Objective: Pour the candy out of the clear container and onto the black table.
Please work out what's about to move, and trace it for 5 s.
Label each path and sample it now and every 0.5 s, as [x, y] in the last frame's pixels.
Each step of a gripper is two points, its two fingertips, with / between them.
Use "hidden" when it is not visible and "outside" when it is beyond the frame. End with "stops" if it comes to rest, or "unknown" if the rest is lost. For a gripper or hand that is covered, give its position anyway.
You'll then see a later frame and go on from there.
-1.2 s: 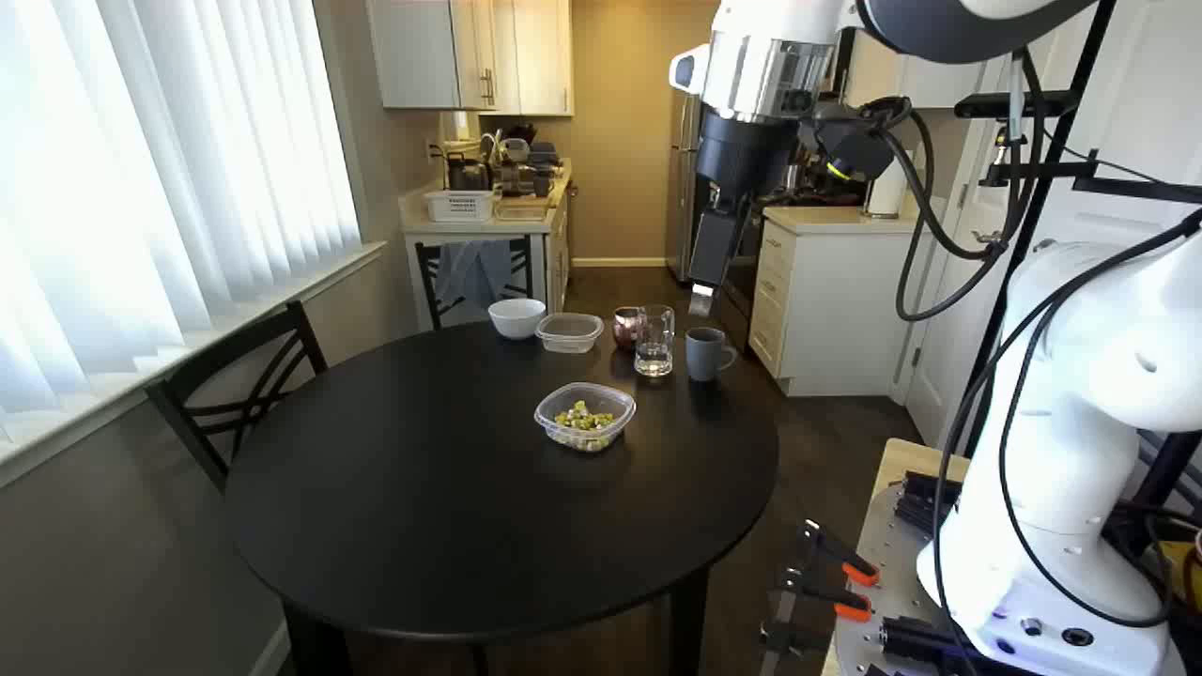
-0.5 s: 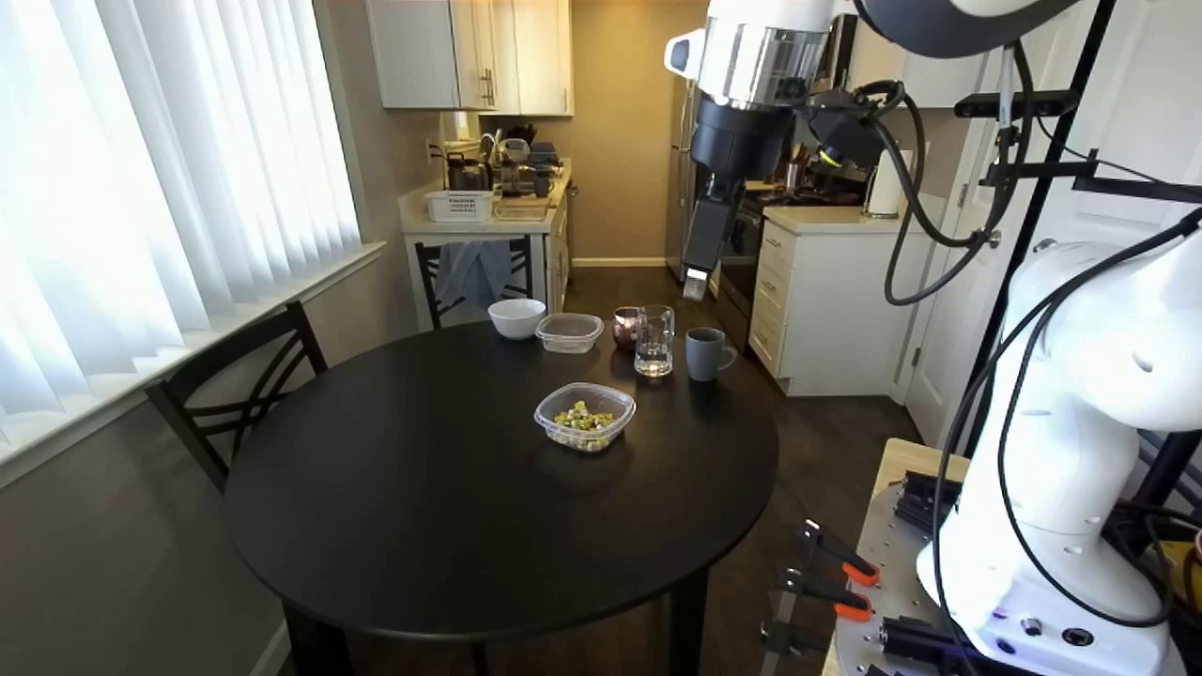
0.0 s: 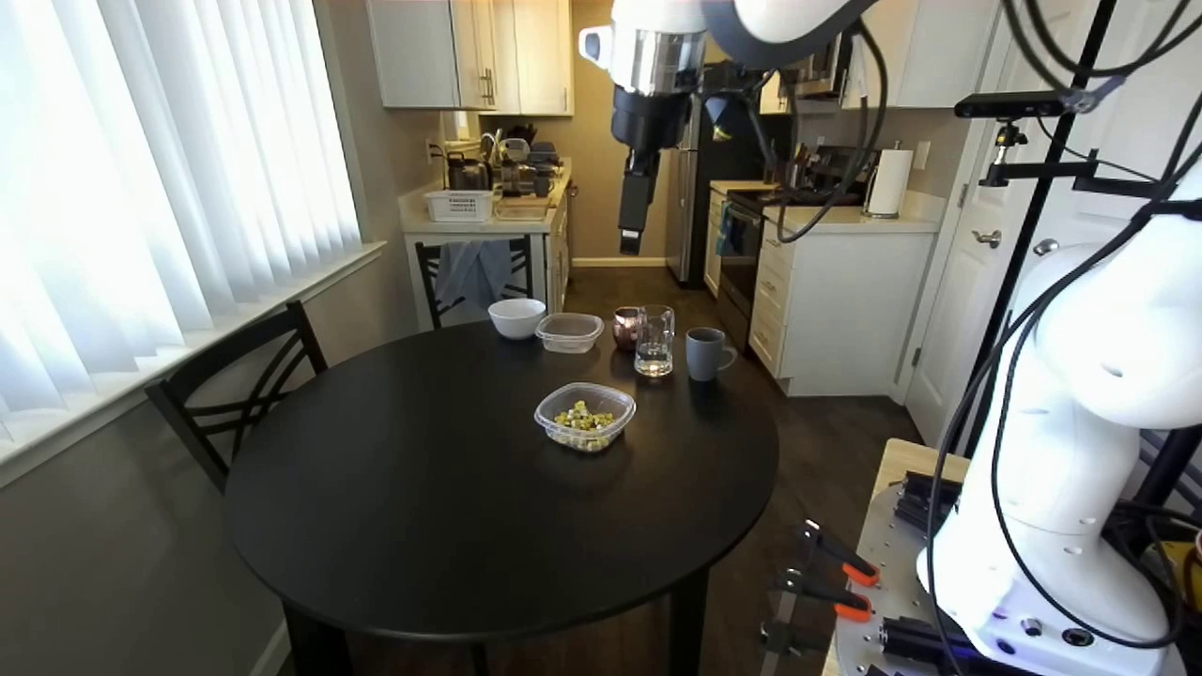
clear plastic container: [584, 415] [584, 415] [584, 415] [584, 415] [584, 415] [583, 415] [573, 417] [557, 419] [531, 421] [503, 411] [480, 412]
pile of yellow wrapped candies: [584, 424] [584, 424] [584, 424] [584, 424] [584, 424] [583, 425] [573, 427] [557, 429] [531, 431] [502, 421] [479, 426]
gripper: [639, 212]/[630, 250] [594, 298]/[592, 331] [596, 325]/[592, 355] [578, 336]/[568, 365] [543, 391]/[513, 415] [554, 410]/[518, 429] [532, 420]/[510, 430] [518, 424]/[512, 427] [483, 418]/[477, 419] [467, 396]/[461, 396] [447, 385]/[443, 383]

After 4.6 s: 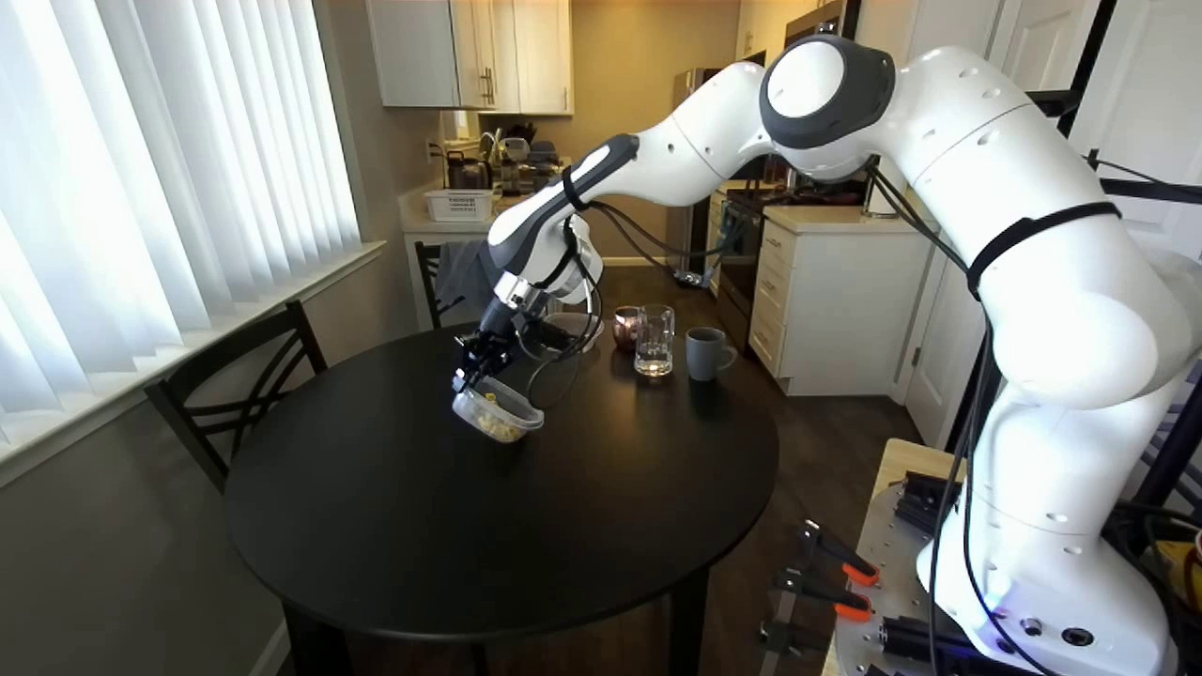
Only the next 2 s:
clear plastic container: [498, 409] [475, 413] [468, 413] [484, 405] [481, 391]
pile of yellow wrapped candies: [496, 419] [475, 428] [468, 438] [504, 462] [520, 471]
gripper: [464, 392]/[459, 391] [446, 386]/[442, 383] [463, 381]/[463, 377] [496, 362]/[499, 356] [498, 343]/[501, 336]

